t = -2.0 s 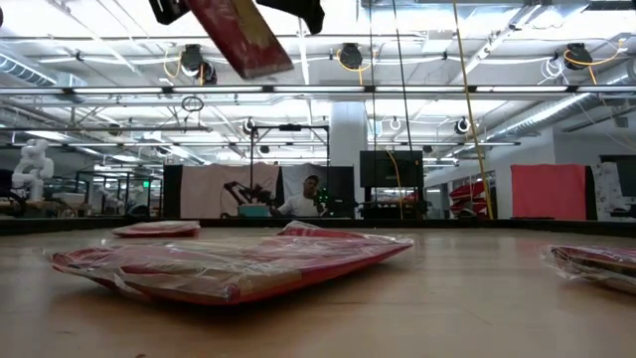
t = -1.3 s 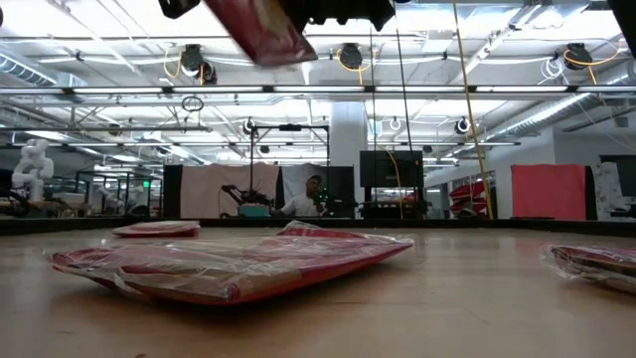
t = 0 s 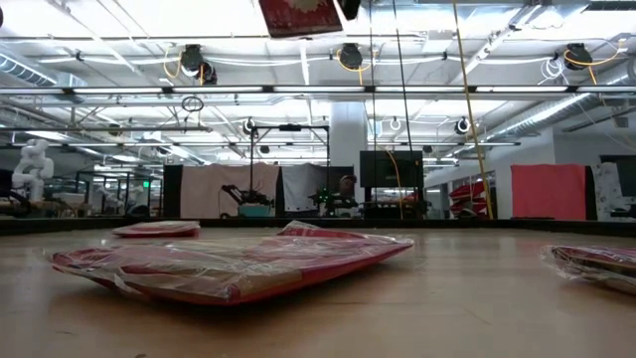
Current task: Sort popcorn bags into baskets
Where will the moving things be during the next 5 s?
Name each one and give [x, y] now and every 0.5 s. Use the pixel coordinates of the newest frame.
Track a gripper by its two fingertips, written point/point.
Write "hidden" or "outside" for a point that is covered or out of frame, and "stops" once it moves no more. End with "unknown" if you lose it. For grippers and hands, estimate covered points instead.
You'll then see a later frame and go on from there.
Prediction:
red wrapped popcorn bag: [296, 0] [289, 0] hidden [287, 0] [286, 0] [283, 0] [281, 0] [280, 0] [274, 0] hidden hidden
right gripper: outside outside outside [310, 0]/[312, 0] [308, 0]/[310, 0] [305, 0]/[307, 0] [303, 0]/[305, 0] [301, 0]/[303, 0] [297, 17]/[305, 0] [307, 17]/[315, 0] [331, 15]/[338, 0]

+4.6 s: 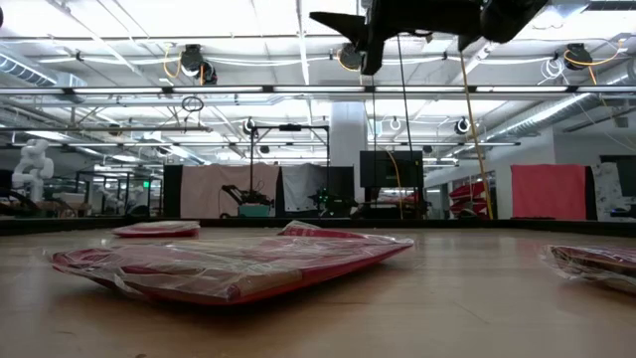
right gripper: [310, 15]/[318, 0] [339, 16]/[345, 0] [357, 14]/[362, 0] [364, 7]/[369, 0] outside outside outside outside outside outside outside

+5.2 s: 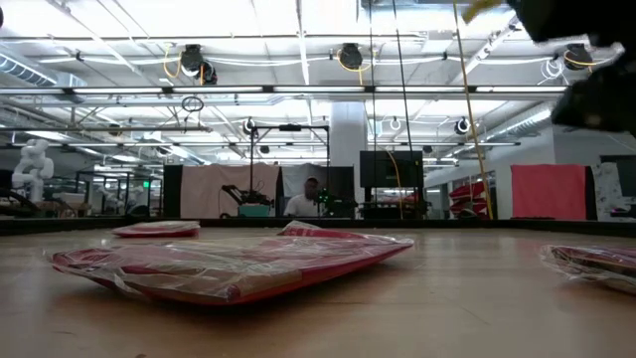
red wrapped popcorn bag: [624, 268] [624, 268] [626, 268] [594, 266] [545, 255] [516, 250] [517, 251] [519, 251] [510, 245] [479, 227] [393, 191]
left gripper: outside outside outside outside outside [274, 67]/[285, 38] [284, 84]/[304, 51] [286, 77]/[305, 47] [290, 71]/[308, 41] [299, 76]/[315, 49] [329, 103]/[352, 71]
right gripper: outside outside outside outside outside [468, 172]/[475, 174] [460, 176]/[468, 177] [497, 206]/[521, 205] [502, 222]/[535, 221] [445, 179]/[456, 181] [380, 125]/[385, 128]

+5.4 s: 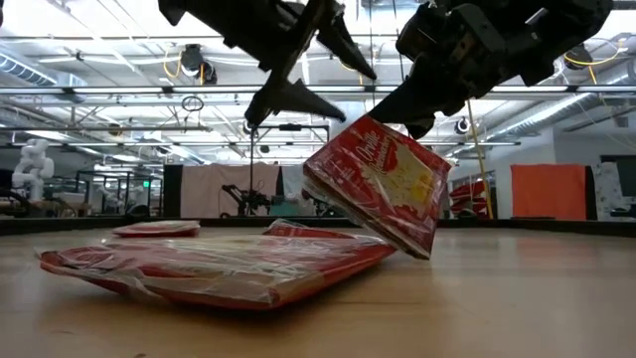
red wrapped popcorn bag: [381, 184] [382, 186] [382, 183] [377, 166] [372, 148] [366, 110] [356, 41] hidden hidden hidden hidden
red wrapped popcorn bag: [223, 266] [220, 266] [218, 267] [214, 267] [209, 267] stops
left gripper: [345, 119]/[375, 79] [337, 136]/[372, 100] [330, 146]/[370, 116] [327, 125]/[372, 116] [325, 104]/[374, 116] [324, 92]/[375, 115] outside outside outside outside outside
right gripper: [363, 117]/[367, 120] [365, 120]/[369, 123] [367, 117]/[372, 115] [365, 93]/[376, 71] [363, 69]/[380, 27] [362, 55]/[383, 0] outside outside outside outside outside

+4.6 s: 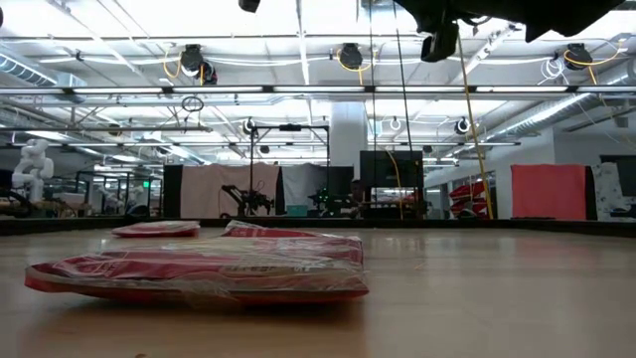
red wrapped popcorn bag: hidden hidden hidden hidden hidden hidden [333, 0] [331, 0] [327, 0] [329, 0] [308, 0]

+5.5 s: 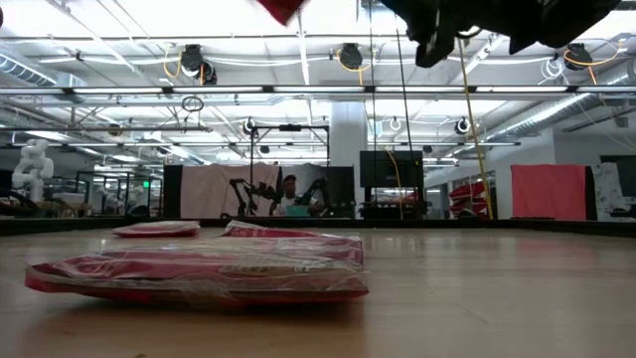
right gripper: [366, 0]/[376, 0] [364, 15]/[367, 0] [366, 35]/[364, 0] [367, 40]/[364, 0] [372, 39]/[368, 0] [374, 43]/[370, 0] [375, 42]/[371, 0] [376, 85]/[347, 37] [374, 156]/[331, 113] [356, 232]/[312, 202] [336, 244]/[289, 214]

